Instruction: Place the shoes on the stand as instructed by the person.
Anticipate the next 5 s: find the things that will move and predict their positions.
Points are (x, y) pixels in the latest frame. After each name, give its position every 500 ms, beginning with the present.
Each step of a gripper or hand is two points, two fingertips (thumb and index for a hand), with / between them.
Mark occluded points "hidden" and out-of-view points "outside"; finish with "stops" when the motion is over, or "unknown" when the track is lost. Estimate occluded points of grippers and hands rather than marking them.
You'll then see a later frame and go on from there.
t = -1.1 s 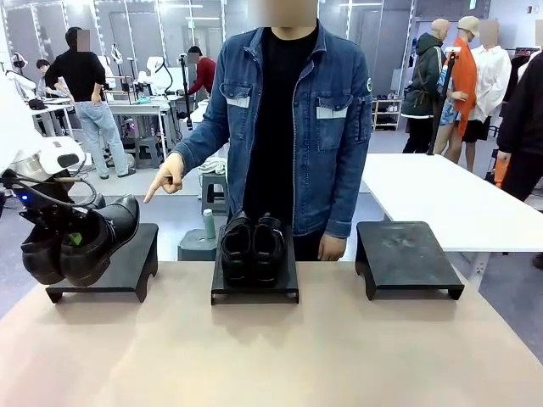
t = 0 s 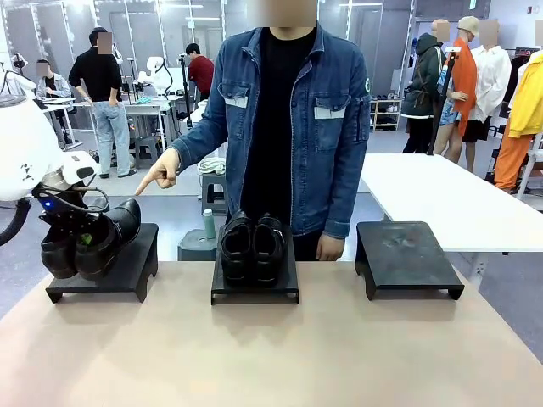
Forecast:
black leather shoe: (107, 240) (111, 243) (117, 243) (117, 245) stops
black leather shoe: (72, 239) (77, 242) (84, 244) (85, 246) stops
hand on the left: (170, 183)/(136, 195) (171, 185)/(137, 196) (171, 185)/(137, 196) (172, 185)/(138, 196) (173, 185)/(139, 196) (180, 193)/(158, 198) (199, 216)/(191, 215) (218, 240)/(213, 239) (218, 245)/(213, 244) (217, 249)/(211, 248) (219, 249)/(214, 248)
hand on the right: (317, 259)/(323, 262) (318, 259)/(324, 262) (318, 259)/(324, 263) (318, 259)/(324, 263) (318, 258)/(324, 262) (318, 257)/(324, 260) (319, 254)/(324, 258) (322, 251)/(327, 255) (324, 252)/(329, 255) (325, 253)/(330, 257) (329, 253)/(334, 256)
robot's left gripper: (86, 241)/(83, 240) (88, 246)/(84, 246) (97, 246)/(94, 246) (98, 250)/(95, 250) (105, 250)/(82, 247) (102, 243)/(73, 240) (104, 244)/(70, 241) (103, 244)/(69, 241) (103, 244)/(69, 241) (84, 231)/(51, 236) outside

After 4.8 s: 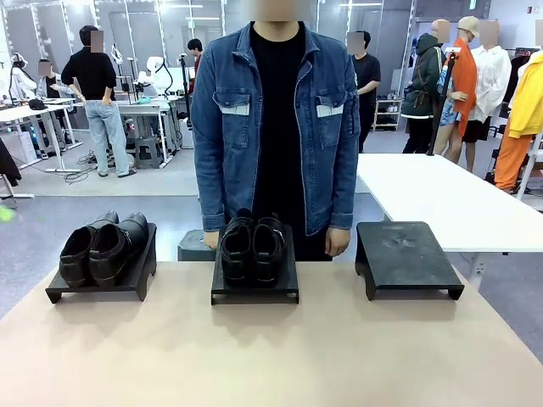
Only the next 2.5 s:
hand on the left: (216, 250)/(211, 249) (222, 247)/(218, 247) (235, 243)/(231, 245) (222, 246)/(217, 246) (215, 251)/(210, 249) (214, 254)/(208, 252)
hand on the right: (327, 253)/(332, 256) (332, 253)/(337, 256) (342, 256)/(347, 259) (326, 256)/(331, 259) (316, 255)/(322, 258) (312, 254)/(318, 257)
robot's left gripper: (16, 220)/outside outside outside stops

